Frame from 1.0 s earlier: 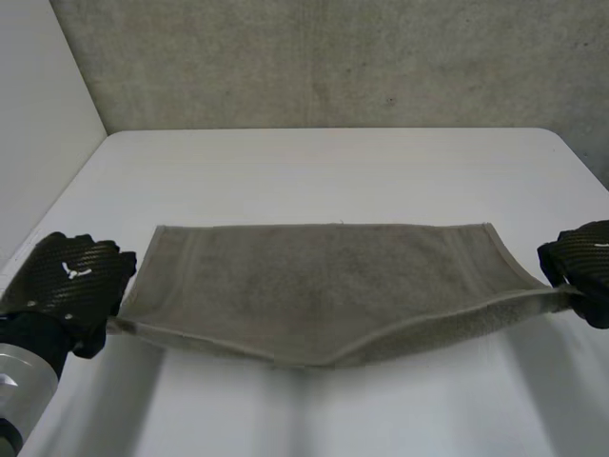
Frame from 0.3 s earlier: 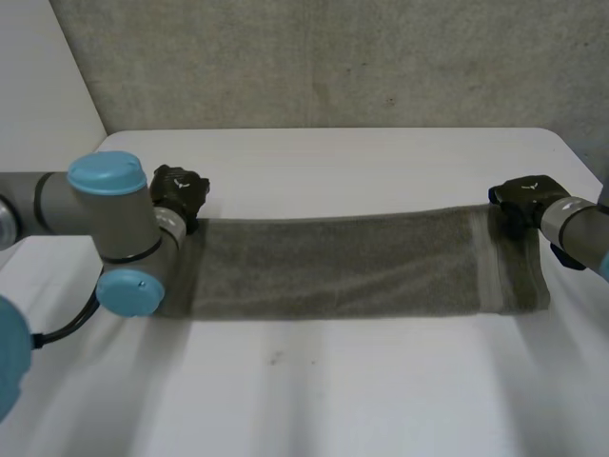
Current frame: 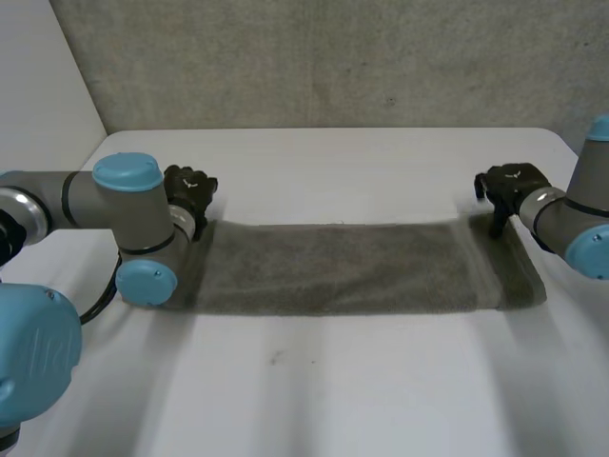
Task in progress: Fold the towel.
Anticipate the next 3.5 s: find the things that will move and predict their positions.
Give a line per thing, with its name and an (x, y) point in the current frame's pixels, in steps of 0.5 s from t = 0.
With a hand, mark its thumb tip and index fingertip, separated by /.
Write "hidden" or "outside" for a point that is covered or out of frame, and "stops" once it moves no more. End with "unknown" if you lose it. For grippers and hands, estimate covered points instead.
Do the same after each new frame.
gray towel: (337, 268) (333, 268) (333, 268) (408, 279) (409, 278) (374, 284) (371, 285) (339, 286)
left hand: (198, 235)/(214, 187) (164, 208)/(171, 122) (164, 266)/(165, 181) (162, 270)/(163, 184) (158, 267)/(158, 177) (174, 250)/(175, 154) (220, 220)/(226, 116) (237, 214)/(245, 108)
right hand: (495, 234)/(480, 196) (526, 200)/(508, 122) (523, 312)/(504, 268) outside (335, 221)/(314, 202) (321, 291)/(305, 269) (425, 310)/(414, 281) (348, 327)/(332, 303)

